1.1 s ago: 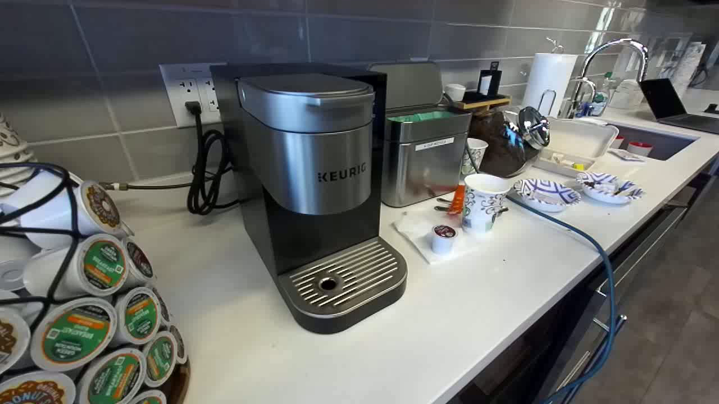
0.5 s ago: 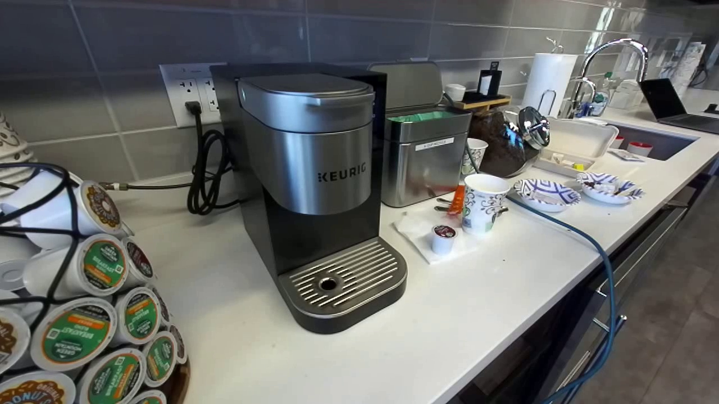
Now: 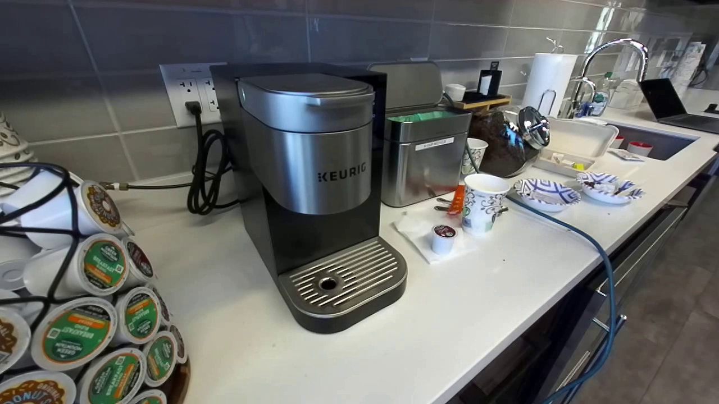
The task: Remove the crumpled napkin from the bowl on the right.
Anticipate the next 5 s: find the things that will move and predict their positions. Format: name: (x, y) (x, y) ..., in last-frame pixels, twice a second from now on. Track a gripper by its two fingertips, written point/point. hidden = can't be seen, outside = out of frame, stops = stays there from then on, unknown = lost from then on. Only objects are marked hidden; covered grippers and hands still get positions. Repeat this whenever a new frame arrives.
crumpled white napkin: (604, 189) (604, 189) (604, 189) (604, 189) (604, 189) (604, 189) (612, 191) (614, 184) (621, 158) (620, 157) (600, 179)
gripper: outside (650, 134)/(634, 140) (640, 137)/(624, 142) (632, 158)/(611, 160) (624, 176)/(600, 176) (614, 183)/(599, 183) (616, 190)/(607, 190) (612, 184)/(612, 184) (622, 148)/(622, 148) (622, 149)/(622, 148) (607, 167)/(607, 167)

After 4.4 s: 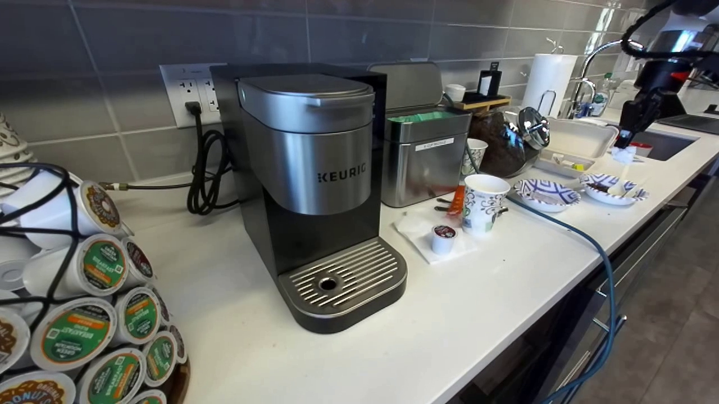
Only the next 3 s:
crumpled white napkin: (624, 153) (604, 174) (584, 196) (564, 217) (535, 222) (505, 230) (504, 230)
gripper: (621, 148)/(621, 148) (614, 157)/(614, 157) (587, 202)/(587, 202) (558, 207)/(558, 207) (536, 207)/(537, 208) (533, 201)/(542, 211) (604, 153)/(612, 165)

